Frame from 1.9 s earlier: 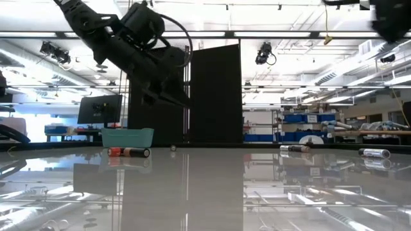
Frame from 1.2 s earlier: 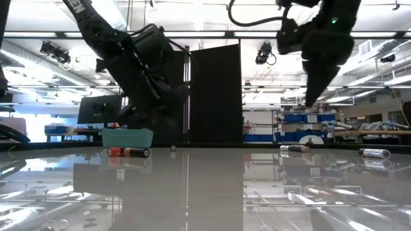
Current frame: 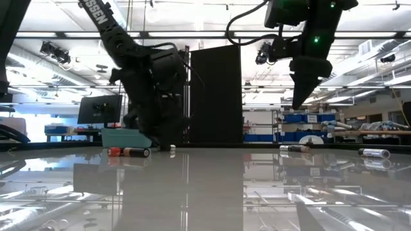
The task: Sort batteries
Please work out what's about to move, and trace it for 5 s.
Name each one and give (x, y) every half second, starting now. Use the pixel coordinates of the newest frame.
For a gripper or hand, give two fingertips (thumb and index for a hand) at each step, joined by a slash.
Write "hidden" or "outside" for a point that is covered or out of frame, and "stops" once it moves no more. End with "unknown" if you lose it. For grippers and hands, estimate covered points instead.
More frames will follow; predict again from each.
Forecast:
small silver battery: (171, 148) (154, 110) (141, 105) hidden hidden hidden hidden hidden hidden hidden hidden
silver and black battery: (296, 148) (296, 148) (296, 148) (296, 148) (296, 148) (296, 148) (296, 148) (296, 148) (296, 148) (290, 137) (283, 124)
robot's left gripper: (162, 149)/(165, 150) (157, 103)/(159, 104) (129, 109)/(131, 109) (129, 125)/(131, 126) (132, 141)/(134, 141) (134, 137)/(139, 138) (162, 111)/(166, 111) (182, 102)/(185, 100) (182, 102)/(185, 100) (182, 102)/(185, 100) (187, 91)/(190, 88)
robot's right gripper: (296, 109)/(296, 109) (295, 108)/(295, 108) (285, 106)/(285, 106) (282, 105)/(282, 105) (282, 106)/(282, 106) (280, 103)/(280, 103) (279, 85)/(279, 85) (291, 126)/(296, 126) (292, 145)/(299, 145) (294, 151)/(298, 151) (291, 133)/(293, 133)

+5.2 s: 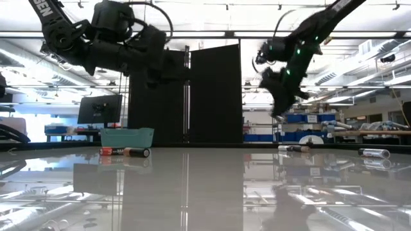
silver and black battery: (280, 119) (230, 74) (213, 27) (213, 24) (213, 22) (213, 19) (213, 19) (203, 40) (180, 74) (143, 96) hidden
robot's left gripper: (192, 78)/(194, 73) (196, 59)/(197, 52) (199, 38)/(200, 29) (210, 32)/(210, 22) (220, 31)/(220, 20) (221, 26)/(221, 21) (221, 25)/(221, 22) (216, 48)/(216, 45) (179, 84)/(181, 83) (133, 106)/(135, 106) (111, 134)/(113, 134)
robot's right gripper: (274, 117)/(276, 117) (223, 69)/(224, 71) (211, 22)/(211, 25) (211, 19)/(211, 23) (210, 17)/(211, 20) (210, 16)/(211, 19) (212, 10)/(213, 18) outside/(234, 3) (231, 49)/(231, 50) (230, 59)/(230, 59) (230, 58)/(230, 58)

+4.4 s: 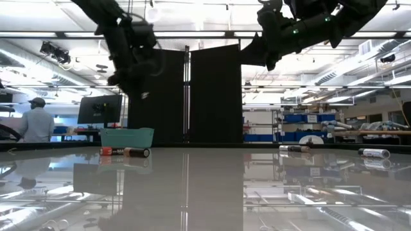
robot's left gripper: (137, 103)/(139, 103) (114, 131)/(116, 131) (109, 139)/(111, 139) (114, 134)/(119, 134) (139, 113)/(139, 113) (174, 85)/(174, 85) (189, 72)/(189, 72) (187, 81)/(187, 80) (180, 88)/(180, 88) (177, 91)/(177, 91) (174, 96)/(174, 95)
robot's right gripper: (231, 61)/(231, 61) (230, 58)/(230, 58) (230, 58)/(230, 58) (230, 58)/(230, 58) (230, 59)/(230, 59) (220, 74)/(220, 74) (221, 63)/(221, 63) (222, 61)/(222, 61) (224, 64)/(225, 65) (252, 77)/(253, 78) (300, 103)/(302, 105)

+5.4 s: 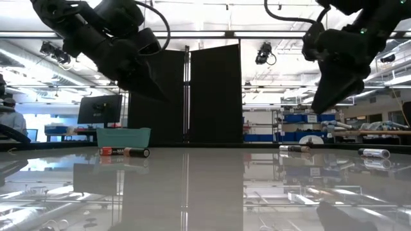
black and copper battery: (137, 153) (137, 153) (137, 153) (137, 153) (137, 153) (138, 153) (176, 152) (199, 151) (206, 149) (211, 147) (211, 147)
robot's left gripper: (169, 101)/(168, 101) (164, 102)/(164, 102) (159, 108)/(158, 107) (134, 119)/(127, 119) (135, 147)/(125, 151) (134, 150)/(128, 153) (151, 135)/(150, 135) (188, 102)/(188, 101) (210, 140)/(210, 140) (212, 141)/(212, 141) (206, 126)/(206, 126)
robot's right gripper: (315, 110)/(318, 114) (363, 130)/(371, 130) (359, 129)/(368, 130) (358, 129)/(366, 130) (355, 129)/(362, 130) (351, 128)/(358, 129) (358, 128)/(361, 130) (292, 95)/(293, 101) (266, 90)/(267, 92) stops

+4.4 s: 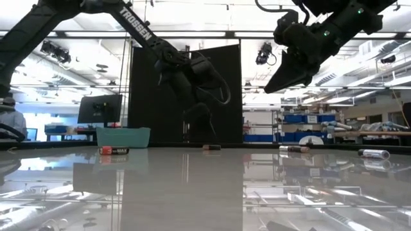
black and copper battery: (211, 148) (211, 147) (211, 147) (211, 146) (210, 146) (209, 143) (207, 122) (210, 83) (215, 31) (229, 7) (239, 3)
hand on the left: outside outside outside (73, 172)/(106, 165) (40, 170)/(78, 168) (15, 137)/(56, 139) (26, 8)/(58, 14) outside outside outside outside
robot's left gripper: (213, 139)/(213, 139) (207, 125)/(207, 125) (205, 136)/(205, 136) (206, 145)/(207, 145) (205, 147)/(205, 147) (201, 147)/(201, 147) (203, 123)/(204, 124) (207, 87)/(207, 86) (215, 31)/(214, 29) (226, 8)/(226, 5) (241, 10)/(241, 7)
robot's right gripper: (266, 91)/(266, 92) (265, 90)/(266, 91) (265, 90)/(266, 91) (266, 91)/(266, 92) (266, 91)/(266, 92) (266, 91)/(267, 92) (270, 97)/(271, 97) (253, 75)/(254, 76) (240, 16)/(241, 27) outside/(237, 7) outside/(237, 2)

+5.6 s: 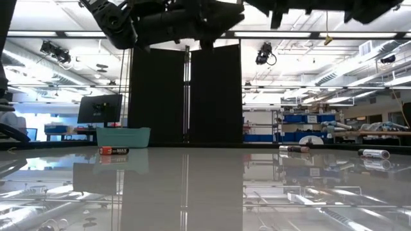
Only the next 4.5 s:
robot's left gripper: (242, 14)/(242, 7) (237, 26)/(235, 17) (212, 33)/(209, 25) (190, 30)/(188, 23) (189, 30)/(187, 23) (190, 32)/(187, 24) (190, 39)/(188, 31) (191, 44)/(188, 36) stops
robot's right gripper: outside outside outside outside outside outside outside (290, 96)/(296, 99) (282, 128)/(290, 128) (278, 139)/(285, 138)

